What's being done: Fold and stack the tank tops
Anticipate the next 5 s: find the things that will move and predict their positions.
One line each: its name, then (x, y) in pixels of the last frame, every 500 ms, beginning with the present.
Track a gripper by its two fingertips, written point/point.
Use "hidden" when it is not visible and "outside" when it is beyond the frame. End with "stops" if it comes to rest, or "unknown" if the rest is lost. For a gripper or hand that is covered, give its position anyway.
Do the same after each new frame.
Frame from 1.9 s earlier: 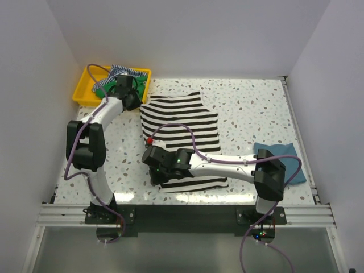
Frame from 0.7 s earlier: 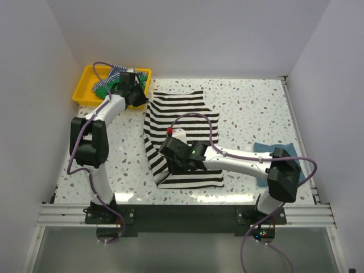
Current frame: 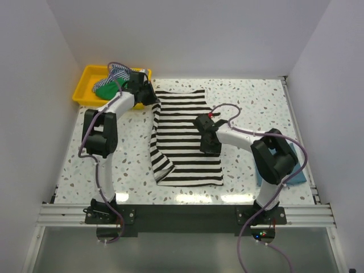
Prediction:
black-and-white striped tank top: (187, 139) (193, 130) (197, 122) (197, 122) (197, 122) (197, 122) (197, 122) (198, 120) (197, 113) (196, 111) (198, 129)
robot's left gripper: (159, 101)/(159, 101) (159, 86)/(167, 83) (183, 113)/(192, 114) (183, 140)/(191, 143) (185, 144)/(191, 147) (188, 146)/(190, 147) (187, 146)/(191, 148) (188, 147)/(188, 147) (154, 106)/(154, 106) (151, 116)/(151, 116) (148, 154)/(148, 154)
robot's right gripper: (206, 152)/(214, 153) (217, 136)/(226, 139) (225, 135)/(235, 139) (232, 157)/(242, 160) (233, 162)/(243, 165) (232, 164)/(241, 167) (230, 166)/(238, 169) (233, 166)/(233, 166) (241, 138)/(241, 138) (247, 140)/(247, 140) (246, 168)/(246, 168)

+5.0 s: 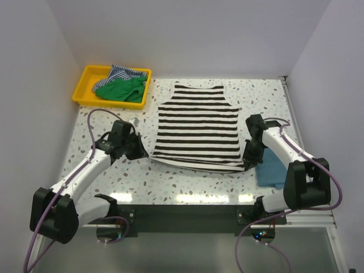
black-and-white striped tank top: (198, 130) (197, 135) (196, 139) (196, 141) (196, 141) stops
robot's left gripper: (148, 155)/(148, 155) (144, 167)/(149, 166) (152, 155)/(154, 154) (158, 174)/(158, 174) (156, 184)/(157, 183) (139, 130)/(145, 127) (107, 86)/(112, 82) (116, 95)/(121, 91) (133, 108)/(137, 105) (145, 122)/(149, 121) (150, 119)/(154, 118)
robot's right gripper: (246, 169)/(246, 169) (249, 174)/(254, 176) (229, 170)/(233, 171) (229, 177)/(233, 179) (240, 177)/(246, 181) (197, 163)/(203, 164) (146, 175)/(152, 174) (147, 179)/(151, 178) (156, 182)/(156, 182) (161, 184)/(161, 184) (160, 184)/(160, 184)

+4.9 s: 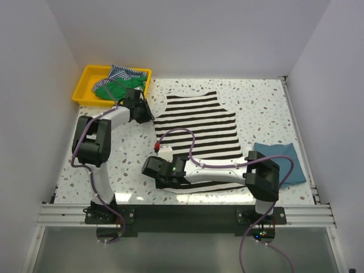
black-and-white striped tank top: (197, 143) (197, 143) (195, 144) (193, 147) (198, 148) (199, 149) (200, 149) (201, 150) (201, 150) (199, 150) (187, 145)
robot's left gripper: (150, 120)/(154, 118) (152, 116)/(153, 116) (151, 110)/(151, 110) (158, 102)/(158, 102) (178, 109)/(178, 109) (181, 111)/(181, 111) (186, 112)/(186, 112) (184, 114)/(191, 114) (173, 103)/(174, 103) (173, 116)/(173, 115) (166, 102)/(171, 101)
robot's right gripper: (160, 184)/(160, 184) (161, 184)/(161, 184) (148, 183)/(148, 183) (157, 184)/(157, 184) (175, 187)/(175, 187) (183, 189)/(183, 189) (188, 191)/(188, 191) (189, 192)/(193, 193) (176, 185)/(181, 185) (171, 190)/(175, 189) (143, 175)/(149, 174)

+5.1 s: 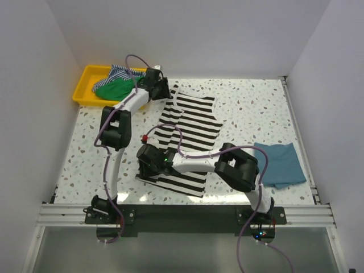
black-and-white striped tank top: (183, 143) (183, 143) (183, 143) (183, 143) (183, 143) (183, 144) (184, 144) (190, 144) stops
robot's left gripper: (163, 97)/(171, 95) (163, 75)/(173, 73) (197, 157)/(203, 159) (203, 191)/(208, 194) (201, 193)/(207, 197) (203, 195)/(204, 196) (205, 196)/(205, 196) (214, 201)/(214, 201) (209, 194)/(216, 199) (211, 194)/(211, 194) (218, 196)/(218, 196)
robot's right gripper: (141, 174)/(148, 172) (174, 137)/(184, 137) (223, 127)/(227, 130) (223, 126)/(227, 128) (221, 124)/(226, 127) (221, 124)/(226, 126) (223, 124)/(224, 125) (232, 124)/(232, 124) stops

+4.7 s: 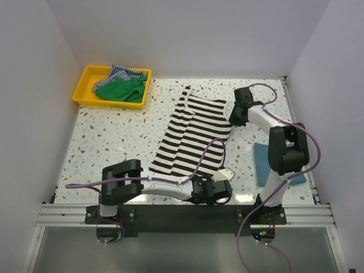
black-and-white striped tank top: (193, 144) (192, 145) (191, 145) (189, 145) (188, 145) (187, 145) (187, 145) (189, 145) (194, 144) (201, 139) (201, 139)
robot's left gripper: (212, 196)/(212, 196) (214, 192)/(214, 192) (193, 188)/(193, 188) (183, 191)/(183, 191) (176, 190)/(176, 190) (174, 190)/(175, 191) (178, 181)/(181, 181) (185, 185)/(185, 185) (201, 183)/(201, 183) (203, 174)/(208, 176) (167, 159)/(178, 160)
robot's right gripper: (233, 124)/(233, 124) (234, 121)/(234, 121) (214, 114)/(214, 114) (201, 118)/(201, 118) (202, 116)/(202, 116) (199, 116)/(200, 116) (201, 108)/(206, 109) (216, 107)/(218, 107) (218, 100)/(221, 102) (222, 90)/(233, 95) (216, 120)/(228, 124)

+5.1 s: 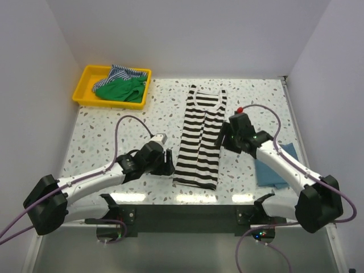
black-and-white striped tank top: (201, 139) (201, 139) (201, 139) (200, 140) (198, 143) (198, 143) (198, 143) (198, 143) (198, 144) (195, 150) (195, 146)
robot's left gripper: (163, 168)/(175, 169) (166, 176)/(177, 177) (171, 175)/(179, 175) (176, 176)/(177, 176) (173, 181)/(174, 181) (167, 185)/(172, 185) (168, 186)/(173, 186) (169, 186)/(173, 186) (172, 187)/(172, 187) (168, 200)/(168, 200) (170, 184)/(170, 184)
robot's right gripper: (215, 143)/(227, 147) (214, 176)/(224, 180) (210, 186)/(219, 189) (212, 188)/(217, 190) (211, 193)/(221, 195) (217, 192)/(228, 195) (216, 192)/(226, 195) (212, 191)/(220, 193) (211, 191)/(213, 192) (215, 202)/(215, 202) (215, 183)/(216, 183)

